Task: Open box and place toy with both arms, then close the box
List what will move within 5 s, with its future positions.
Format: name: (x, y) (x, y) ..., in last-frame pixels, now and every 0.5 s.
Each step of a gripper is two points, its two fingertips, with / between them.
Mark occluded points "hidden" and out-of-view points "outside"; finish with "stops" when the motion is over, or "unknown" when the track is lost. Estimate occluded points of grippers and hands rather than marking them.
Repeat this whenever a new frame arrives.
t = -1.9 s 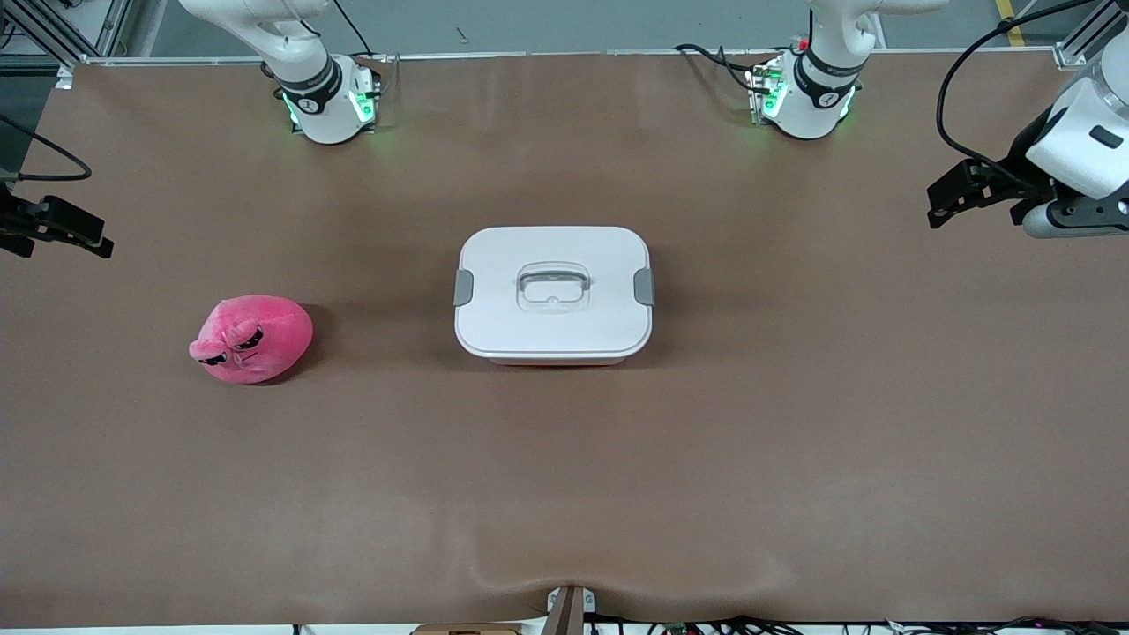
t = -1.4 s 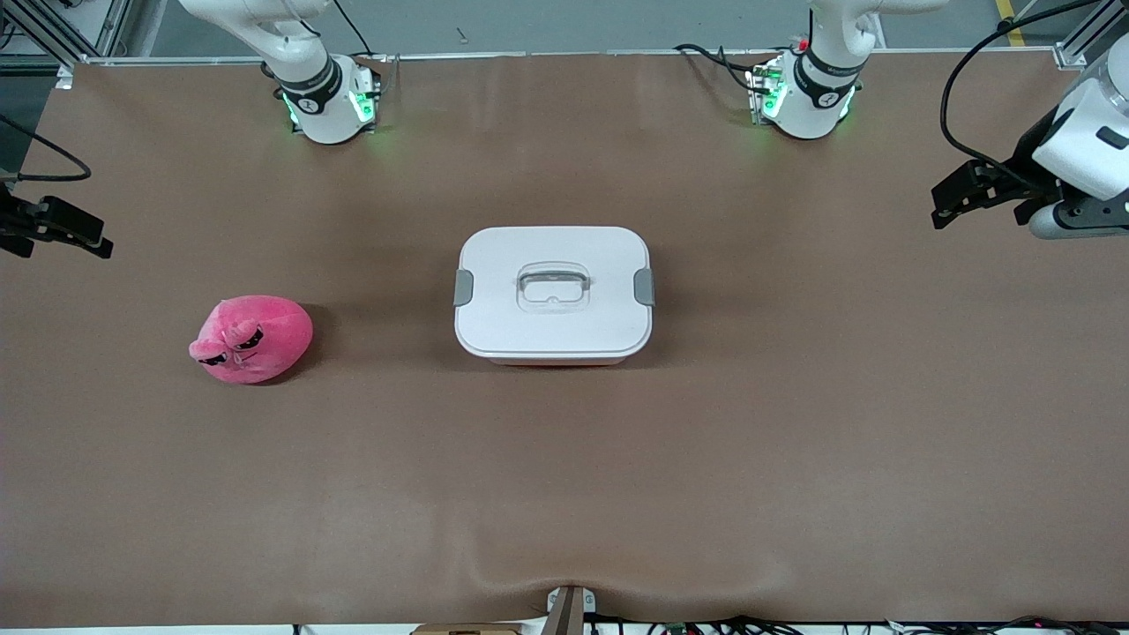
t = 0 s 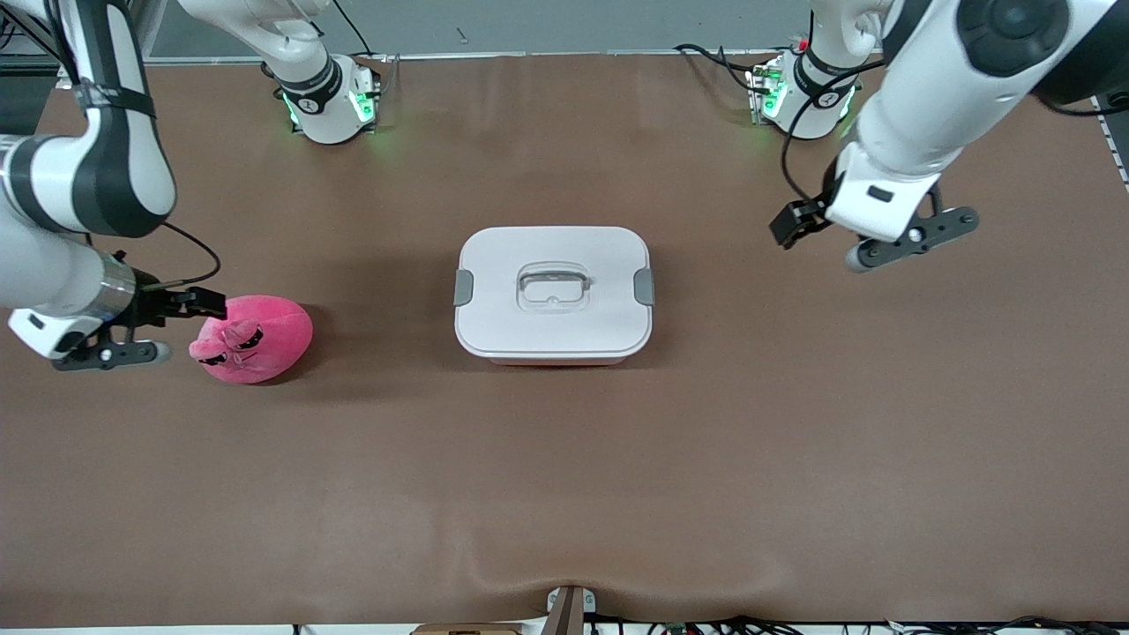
pink plush toy: (252, 339) (252, 339) (252, 339) (252, 339) (252, 339) (246, 338) (228, 338) (210, 337) (192, 334) (198, 330) (206, 322)
robot's left gripper: (783, 244)/(845, 221) (697, 262)/(747, 228) (633, 271)/(664, 226) (586, 283)/(597, 235) (569, 281)/(568, 238) (558, 279)/(556, 244) (554, 282)/(553, 252) (549, 279)/(550, 251) (548, 282)/(549, 258) (548, 278)/(548, 268) (548, 278)/(548, 275)
robot's right gripper: (167, 320)/(224, 313) (216, 334)/(267, 310) (205, 346)/(256, 318) (216, 343)/(255, 322) (223, 340)/(252, 325) (230, 335)/(233, 333) (181, 334)/(184, 333) (156, 327)/(159, 326) (144, 315)/(147, 314) (141, 317)/(144, 315) (153, 299)/(156, 298)

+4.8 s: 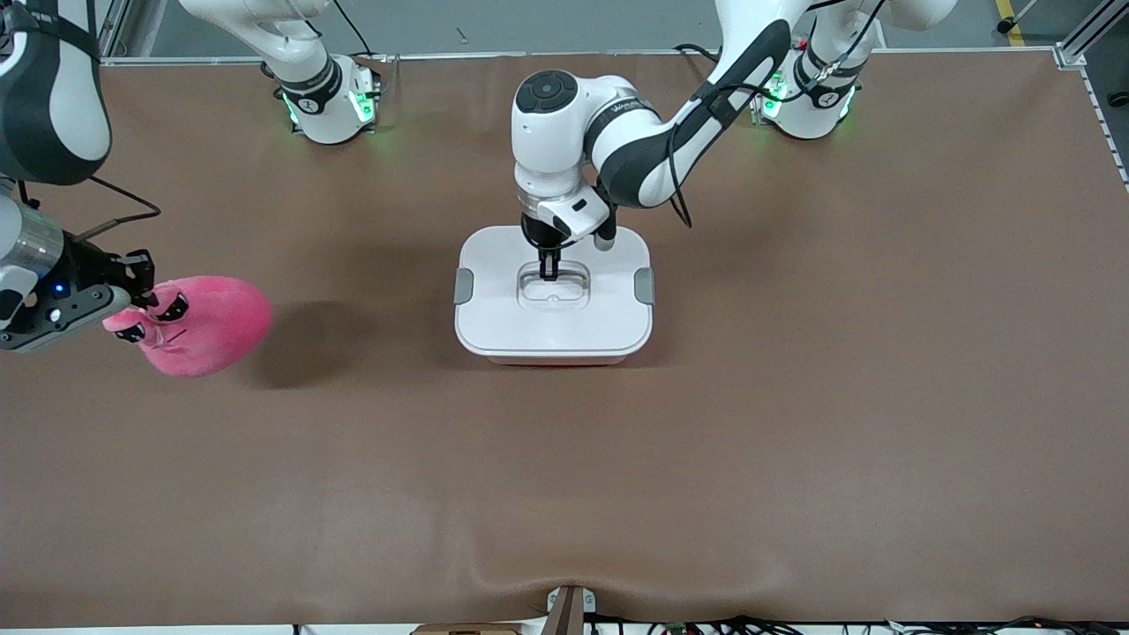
pink plush toy: (196, 325) (220, 318) (255, 308) (296, 307) (386, 276) (457, 241) (473, 245) (479, 260) (484, 264) (490, 263) (495, 267)
white box lid with handle: (554, 291) (558, 286) (573, 281) (623, 285) (706, 290) (791, 288) (823, 292) (837, 282) (844, 274) (837, 266) (827, 259)
robot's left gripper: (548, 278)/(548, 275) (548, 277)/(548, 273) (564, 266)/(564, 263) (617, 274)/(618, 270) (701, 279)/(701, 275) (796, 277)/(797, 273) (829, 286)/(830, 281) (851, 276)/(853, 272) (856, 270)/(857, 266) (849, 262)/(850, 258) (840, 257)/(841, 253)
robot's right gripper: (151, 304)/(154, 302) (171, 295)/(174, 294) (208, 286)/(210, 284) (266, 277)/(269, 275) (364, 243)/(366, 240) (445, 200)/(447, 197) (463, 204)/(463, 202) (472, 210)/(471, 208) (479, 220)/(479, 218) (484, 226)/(483, 223) (489, 231)/(489, 228)

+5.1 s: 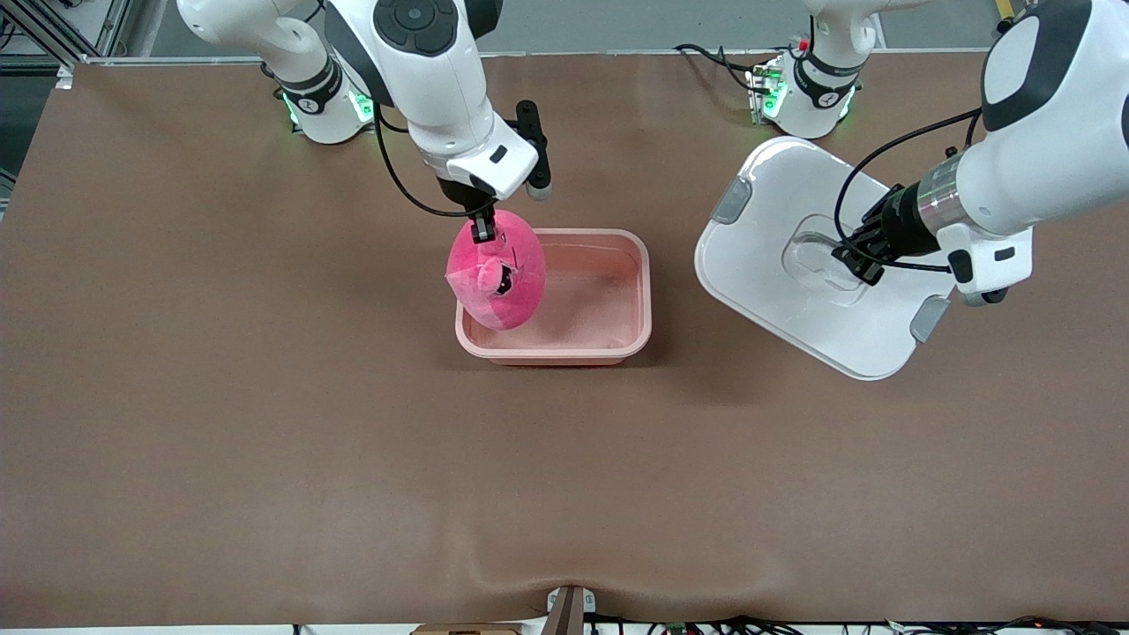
pink plush toy: (496, 268) (502, 282) (568, 302) (566, 300) (566, 300) (566, 300) hidden hidden hidden hidden hidden
white box lid with handle: (826, 258) (820, 256) (816, 252) (785, 242) (702, 251) (638, 269) (597, 282) (574, 292) (563, 288) stops
robot's left gripper: (838, 256)/(840, 252) (833, 253)/(835, 249) (831, 251)/(833, 247) (800, 241)/(802, 237) (713, 249)/(714, 244) (637, 265)/(637, 260) (598, 274)/(598, 270) (566, 278)/(566, 275) (550, 269)/(550, 266) stops
robot's right gripper: (489, 232)/(489, 229) (494, 237)/(493, 233) (493, 264)/(482, 223) (441, 258)/(451, 201) (344, 259)/(381, 206) (251, 272)/(307, 231) (143, 255)/(211, 233) (44, 248)/(115, 239) (32, 245)/(102, 243) (14, 239)/(89, 239) (11, 231)/(85, 235)

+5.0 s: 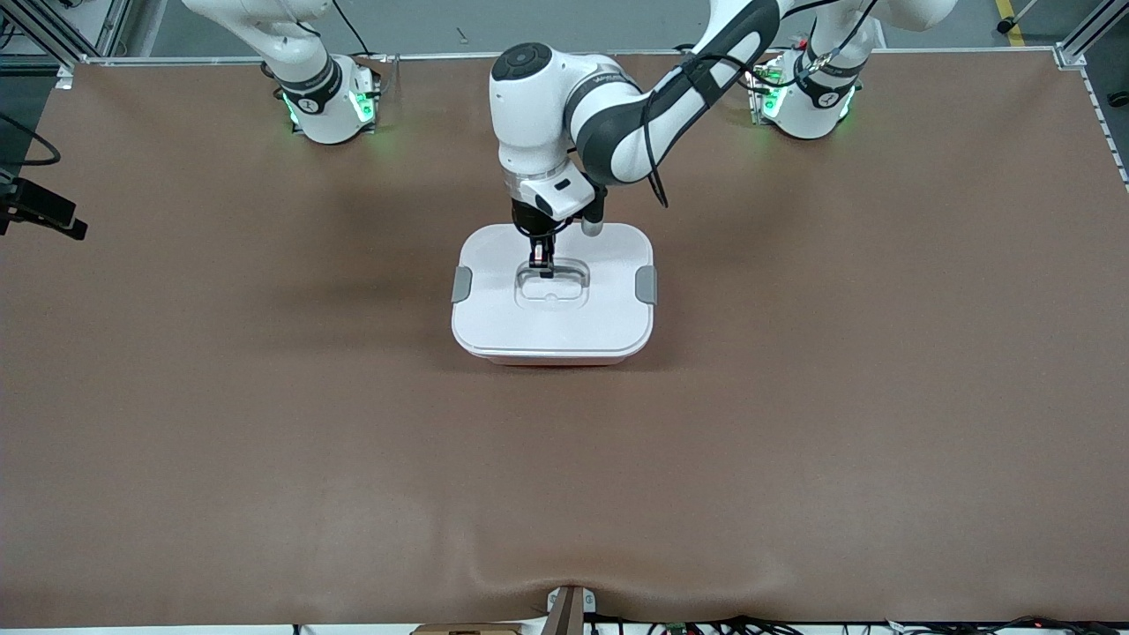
robot's left gripper: (546, 276)/(546, 272) (547, 277)/(547, 274) (547, 277)/(548, 274) (548, 278)/(548, 275) (546, 276)/(546, 273) (546, 277)/(546, 274) (547, 278)/(547, 275) (549, 278)/(549, 275) (557, 291)/(559, 275) (546, 289)/(549, 247) (565, 281)/(566, 235)
robot's right gripper: (11, 231)/(84, 235) (18, 228)/(90, 232) (21, 230)/(95, 234) (21, 233)/(91, 237) (25, 235)/(95, 239) (26, 236)/(96, 240) (26, 236)/(96, 240) (28, 238)/(97, 242) (28, 239)/(97, 243) (26, 243)/(96, 247) (28, 255)/(98, 257)

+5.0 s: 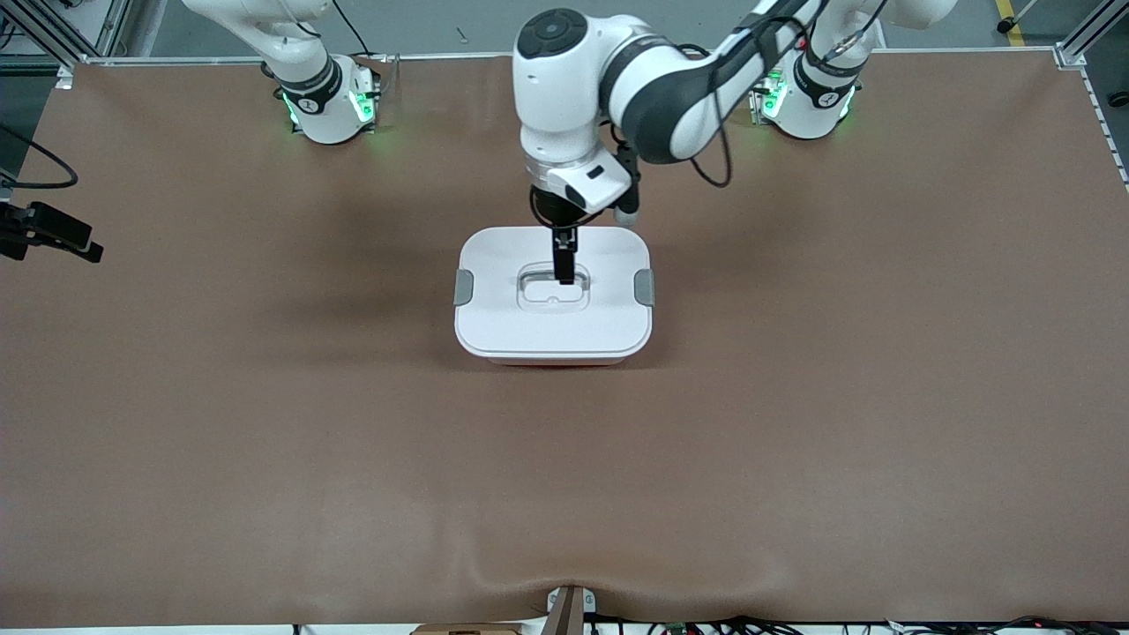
robot's left gripper: (565, 281)/(566, 235) (639, 291)/(651, 239) (742, 284)/(776, 232) (820, 264)/(879, 227) (882, 259)/(956, 241) (900, 259)/(977, 246) (926, 255)/(1007, 243) (941, 226)/(1018, 215) (934, 213)/(1012, 210) (940, 214)/(1018, 210) (943, 214)/(1022, 210)

